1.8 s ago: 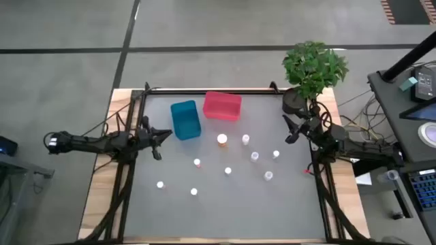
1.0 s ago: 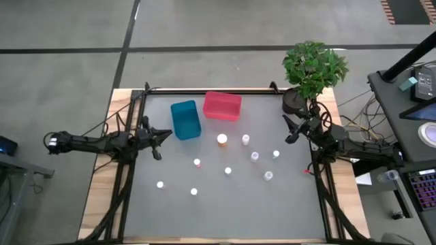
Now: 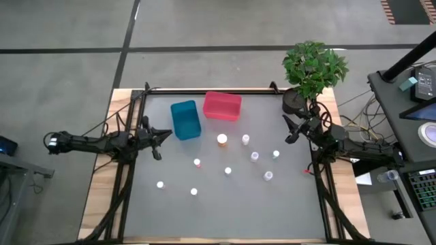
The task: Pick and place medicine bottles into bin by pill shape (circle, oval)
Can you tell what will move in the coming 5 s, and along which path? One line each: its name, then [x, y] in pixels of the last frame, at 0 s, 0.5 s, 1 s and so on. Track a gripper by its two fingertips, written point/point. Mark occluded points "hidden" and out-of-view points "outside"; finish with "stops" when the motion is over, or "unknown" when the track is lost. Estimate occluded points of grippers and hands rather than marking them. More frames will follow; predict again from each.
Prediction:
robot's left gripper: [173, 132]/[173, 133] [173, 132]/[173, 133] [173, 132]/[173, 133] [173, 132]/[173, 133] [173, 132]/[173, 133] [173, 132]/[173, 133] [173, 133]/[173, 133] [171, 128]/[171, 129] [165, 118]/[165, 118] [162, 113]/[162, 113] [165, 107]/[165, 107]
robot's right gripper: [280, 116]/[285, 110] [280, 116]/[285, 110] [280, 116]/[285, 110] [280, 116]/[285, 110] [280, 116]/[285, 110] [280, 116]/[285, 110] [282, 114]/[284, 112] [281, 115]/[284, 112] [285, 109]/[289, 106] [291, 103]/[298, 100] [276, 103]/[280, 99]

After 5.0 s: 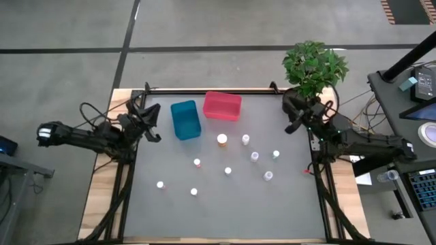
large amber bottle with white cap: [222, 141] [222, 141] [222, 141] [222, 141] [222, 141] hidden hidden [222, 141] [222, 141] [222, 141] [219, 127]
robot's left gripper: [165, 107]/[165, 107] [177, 110]/[177, 111] [185, 117]/[186, 118] [182, 118]/[183, 118] [175, 110]/[176, 110] stops
robot's right gripper: [276, 103]/[280, 99] [254, 113]/[255, 109] [232, 121]/[233, 118] [225, 125]/[225, 123] [219, 131]/[219, 128] [216, 135]/[217, 126] [219, 143]/[220, 131] [220, 145]/[221, 133] stops

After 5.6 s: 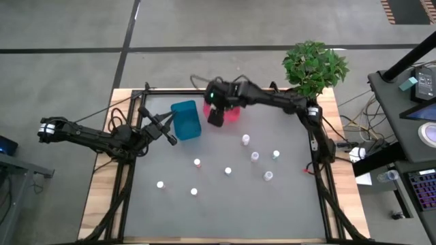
robot's left gripper: [176, 110]/[176, 111] [176, 110]/[177, 111] [176, 110]/[177, 111] [176, 111]/[177, 111] [176, 111]/[177, 111] [176, 110]/[177, 111] [176, 111]/[177, 111] [177, 111]/[177, 111] [177, 111]/[178, 112] [186, 117]/[186, 118] [199, 125]/[199, 125]
robot's right gripper: [213, 109]/[216, 101] [213, 103]/[217, 96] [214, 101]/[218, 95] [212, 101]/[216, 95] [212, 101]/[216, 95] [209, 101]/[215, 92] [209, 101]/[214, 91] [208, 132]/[210, 121] [224, 138]/[225, 127] [243, 137]/[244, 125] [251, 145]/[251, 133]

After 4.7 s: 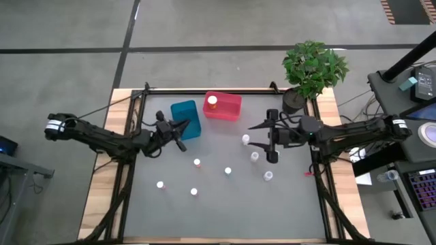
robot's left gripper: [190, 119]/[190, 119] [202, 131]/[202, 132] [199, 152]/[199, 152] [171, 192]/[171, 192] [159, 186]/[159, 186] [156, 183]/[161, 185] [155, 183]/[163, 186] [153, 183]/[161, 186] [156, 184]/[164, 187] stops
robot's right gripper: [249, 142]/[249, 129] [256, 141]/[256, 129] [266, 141]/[267, 128] [266, 140]/[267, 128] [265, 139]/[266, 127] stops

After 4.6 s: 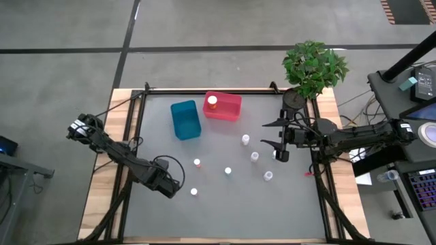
robot's left gripper: [156, 183]/[164, 187] [159, 184]/[163, 186] [163, 176]/[167, 178] [179, 143]/[182, 146] [182, 110]/[184, 113] [181, 105]/[183, 108] [183, 106]/[185, 109] [181, 108]/[183, 112] stops
robot's right gripper: [262, 139]/[263, 126] [262, 139]/[263, 126] [259, 135]/[261, 123] [259, 135]/[261, 123] [259, 130]/[262, 118] stops

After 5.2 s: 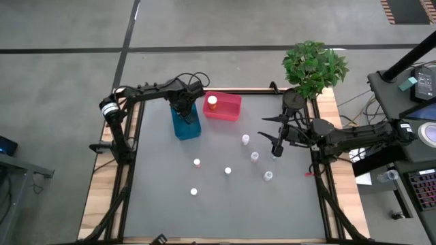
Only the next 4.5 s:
robot's left gripper: [179, 111]/[182, 114] [180, 112]/[182, 114] [179, 111]/[183, 115] [178, 106]/[183, 111] [191, 105]/[195, 112] [198, 107]/[201, 116] [192, 106]/[196, 115] stops
robot's right gripper: [259, 131]/[262, 119] [259, 130]/[262, 118] [259, 130]/[262, 118] [259, 130]/[262, 118] [257, 133]/[259, 122] [240, 139]/[242, 128] [241, 140]/[246, 132] [245, 136]/[252, 130] [241, 141]/[250, 132] [242, 142]/[248, 135]

